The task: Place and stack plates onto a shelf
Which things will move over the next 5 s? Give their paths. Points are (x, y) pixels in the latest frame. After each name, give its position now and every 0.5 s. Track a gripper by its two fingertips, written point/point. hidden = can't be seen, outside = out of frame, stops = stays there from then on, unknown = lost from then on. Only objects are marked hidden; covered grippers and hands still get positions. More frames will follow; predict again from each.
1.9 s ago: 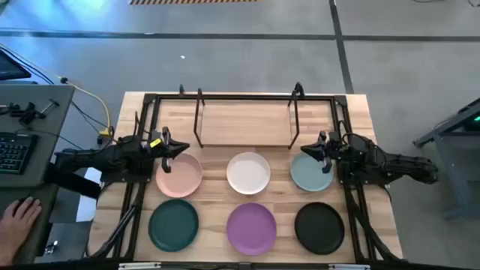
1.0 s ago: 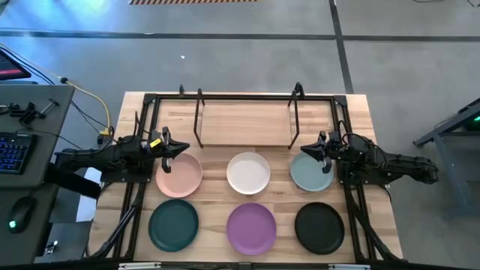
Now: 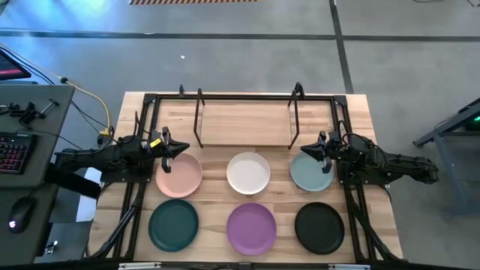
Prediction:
robot's right gripper: (301, 149)/(301, 149) (301, 149)/(301, 149) (301, 149)/(301, 149) (302, 145)/(302, 145) (320, 123)/(320, 123) (308, 130)/(308, 130) (305, 182)/(308, 178) (316, 191)/(326, 190) (320, 185)/(329, 187) stops

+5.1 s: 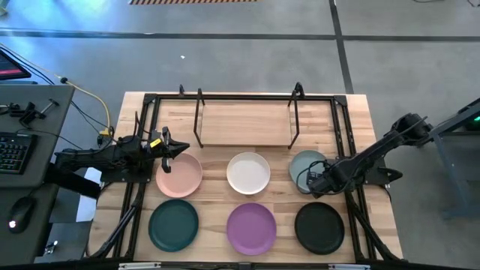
light blue plate: (311, 171) (302, 181) (295, 182) (282, 183) (274, 160) (265, 138) (262, 125) (267, 126) stops
robot's right gripper: (323, 184)/(328, 185) (323, 183)/(323, 183) (316, 180)/(316, 180) (295, 178)/(295, 178) (276, 128)/(276, 128) (270, 108)/(270, 108) (274, 106)/(274, 106) (278, 105)/(278, 105) (278, 108)/(281, 104) (264, 104)/(268, 99) (270, 133)/(272, 129)

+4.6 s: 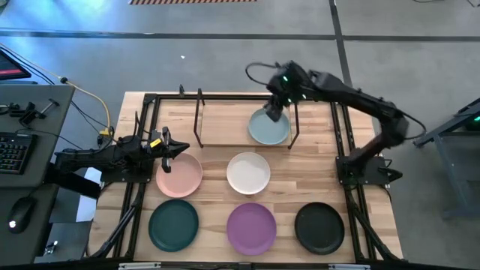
robot's left gripper: (190, 146)/(190, 146) (190, 146)/(190, 146) (190, 145)/(190, 145) (188, 144)/(188, 144) (188, 144)/(188, 144) (188, 144)/(188, 144) (188, 142)/(188, 142) (187, 140)/(187, 140) (187, 140)/(187, 140) (187, 140)/(187, 140) (181, 134)/(180, 136)
robot's right gripper: (264, 108)/(268, 103) (272, 141)/(273, 136) (273, 150)/(273, 144) (275, 150)/(275, 143) (297, 159)/(298, 153) (298, 153)/(299, 147) (295, 141)/(296, 136) (294, 144)/(295, 138) (295, 147)/(295, 146) stops

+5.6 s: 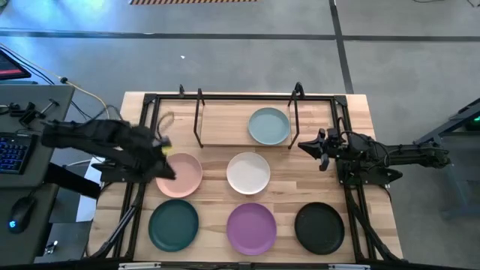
pink plate: (179, 175) (179, 175) (179, 175) (179, 175) (183, 177) (187, 180) (196, 184) (223, 159) (241, 128) (235, 121) (231, 125)
dark teal plate: (173, 225) (173, 225) (173, 225) (173, 225) (173, 226) (171, 232) stops
robot's left gripper: (174, 175)/(175, 179) (160, 189)/(165, 190) (156, 195)/(162, 194) (161, 192)/(167, 191) (162, 191)/(168, 190) (166, 186)/(166, 186) (171, 186)/(171, 186) (205, 157)/(205, 157) (219, 114)/(219, 114) (217, 110)/(217, 110) (214, 110)/(215, 110)

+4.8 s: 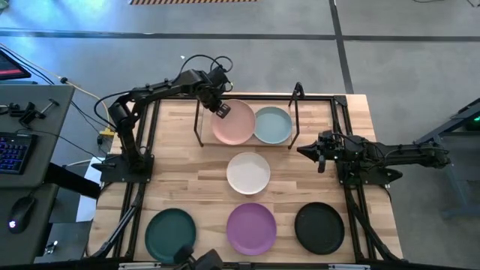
pink plate: (233, 122) (227, 129) (226, 130) (226, 130) (226, 130) (226, 130) (225, 129) (225, 129) stops
robot's left gripper: (216, 109)/(216, 109) (213, 109)/(215, 110) (219, 86)/(223, 89) (216, 85)/(219, 89) (229, 153)/(230, 153) (246, 169)/(246, 169) (245, 154)/(245, 154) (240, 147)/(240, 147) (239, 144)/(239, 144) (249, 139)/(249, 139) (209, 125)/(209, 125)
robot's right gripper: (297, 150)/(297, 150) (297, 150)/(297, 150) (303, 136)/(303, 136) (303, 130)/(303, 130) (296, 135)/(296, 135) (295, 135)/(295, 135) (295, 136)/(295, 136) (295, 137)/(295, 137) (295, 137)/(295, 137) (300, 123)/(300, 123) (296, 125)/(296, 125)

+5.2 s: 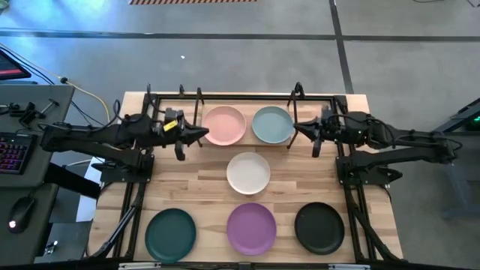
white plate: (248, 173) (248, 173) (248, 173) (248, 173) (248, 173) (250, 178) (253, 164) (258, 137) (272, 116) (271, 115) (267, 120)
robot's right gripper: (294, 125)/(294, 125) (291, 126)/(291, 126) (273, 179)/(273, 179) (267, 184)/(268, 184) (266, 180)/(273, 180) (268, 176)/(270, 176) (270, 170)/(270, 170) (278, 132)/(278, 132) (296, 102)/(296, 102) (285, 103)/(285, 103) (276, 103)/(276, 103)

